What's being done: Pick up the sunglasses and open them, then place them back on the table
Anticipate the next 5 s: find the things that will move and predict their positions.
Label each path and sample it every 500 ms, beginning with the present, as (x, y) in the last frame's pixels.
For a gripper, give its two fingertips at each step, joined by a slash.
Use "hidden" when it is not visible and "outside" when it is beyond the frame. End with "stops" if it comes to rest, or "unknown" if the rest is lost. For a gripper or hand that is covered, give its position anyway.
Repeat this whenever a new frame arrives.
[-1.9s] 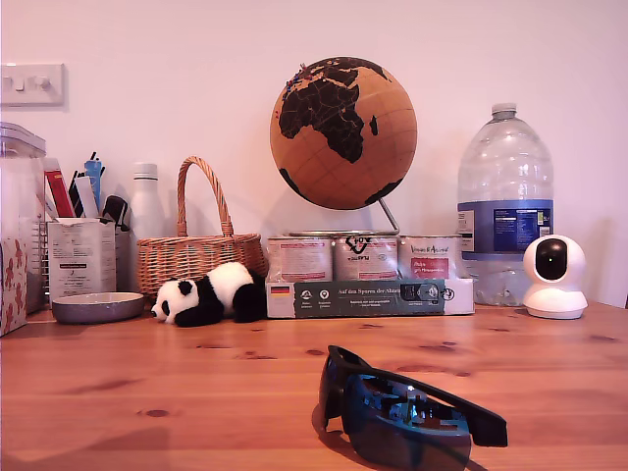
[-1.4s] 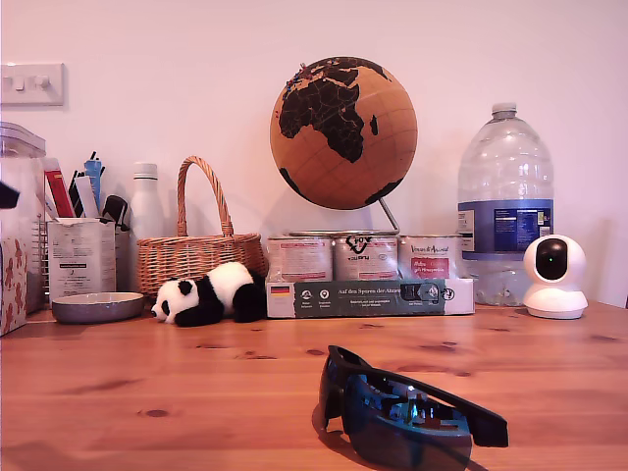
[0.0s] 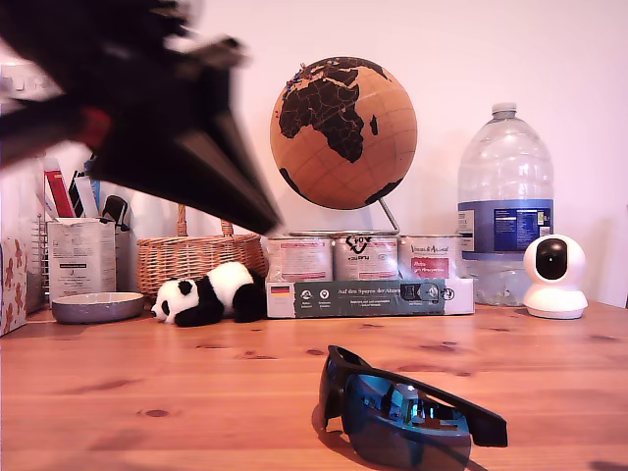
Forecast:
black sunglasses with blue lenses: (404, 408) (404, 408) (404, 408) (403, 408) (403, 404) (412, 390) (415, 351) (415, 296) (423, 281) (427, 274) (436, 251)
robot's left gripper: (264, 222)/(264, 222) (311, 301)/(300, 309) (352, 332)/(326, 354) (369, 350)/(344, 373) (363, 389)/(341, 409) (362, 398)/(352, 406) (352, 349)/(343, 355) (358, 286)/(348, 293) (353, 287)/(342, 293) (351, 286)/(339, 293) (370, 272)/(359, 278)
robot's right gripper: outside (621, 217)/(622, 218) (623, 221)/(623, 222) (623, 222)/(624, 223) (623, 222)/(624, 223) (620, 218)/(622, 220) (582, 236)/(592, 248) (459, 216)/(472, 228) (424, 253)/(446, 267) (415, 210)/(432, 224) (402, 199)/(417, 212)

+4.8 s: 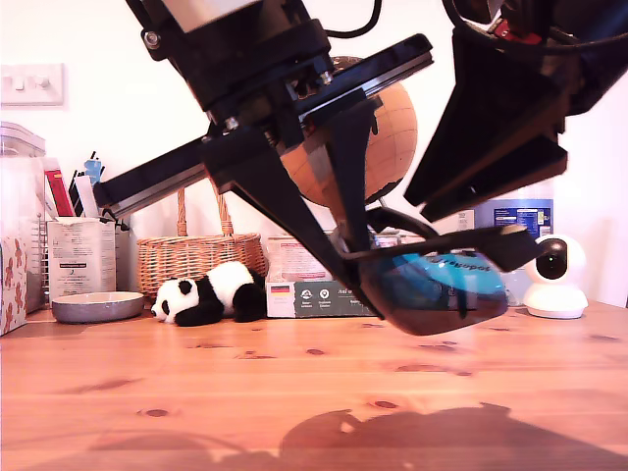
black sunglasses with blue lenses: (432, 267) (444, 227) (455, 222) (423, 226) (390, 231) (353, 235) (363, 225) (369, 219) (369, 223) (369, 227) (374, 231)
robot's left gripper: (367, 276)/(356, 283) (374, 234)/(363, 241) (382, 231)/(371, 239) (374, 228)/(364, 235) (345, 238)/(335, 244) (297, 245)/(288, 251) (303, 241)/(294, 246) (313, 234)/(305, 240) (313, 235)/(304, 240) (310, 237)/(301, 242) (306, 240)/(297, 245)
robot's right gripper: (405, 200)/(419, 215) (411, 208)/(427, 218) (438, 225)/(457, 228) (483, 238)/(503, 232) (520, 250)/(537, 240) (551, 273)/(570, 264) (392, 117)/(418, 148) (382, 188)/(412, 212) (379, 218)/(412, 235) (413, 234)/(446, 242) (454, 246)/(488, 249)

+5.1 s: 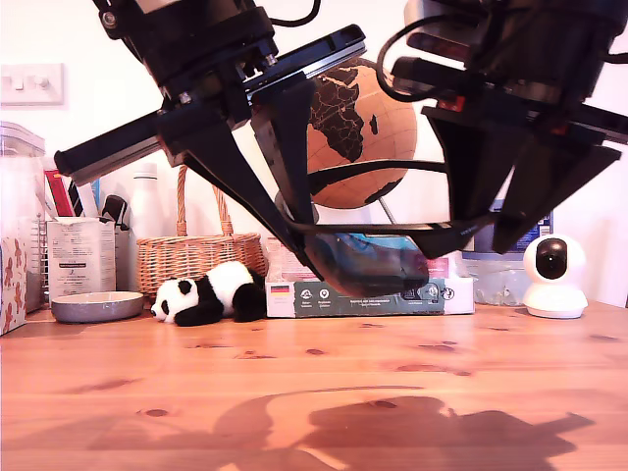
black sunglasses with blue lenses: (375, 232) (367, 240) (359, 248) (345, 268) (334, 334) (329, 386) (332, 395) (329, 405) stops
robot's left gripper: (306, 240)/(297, 245) (292, 248)/(283, 253) (281, 254)/(271, 259) (262, 263)/(252, 268) (256, 329)/(245, 333) (252, 397)/(242, 401) (260, 394)/(238, 403) (267, 379)/(214, 400) (247, 216)/(231, 227) (242, 129)/(242, 129) (150, 92)/(150, 92)
robot's right gripper: (457, 248)/(491, 250) (505, 259)/(540, 259) (552, 259)/(587, 257) (617, 253)/outside (595, 152)/(596, 152) outside outside outside outside (559, 9)/(560, 9) outside

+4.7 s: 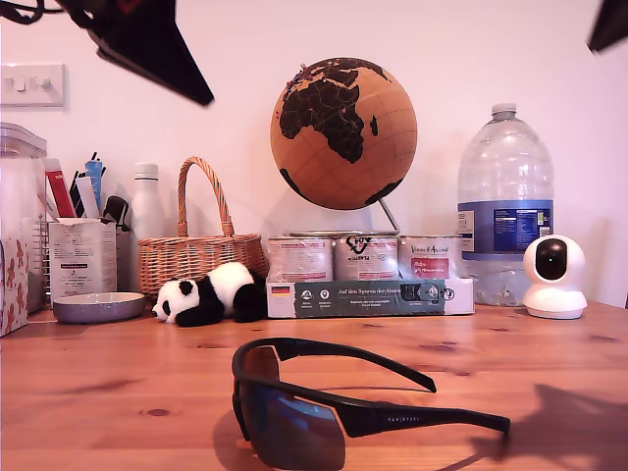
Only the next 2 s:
robot's left gripper: (211, 105)/(211, 105) (112, 95)/(112, 95) (32, 147)/(32, 147) outside outside
robot's right gripper: (595, 42)/(596, 42) outside outside outside outside

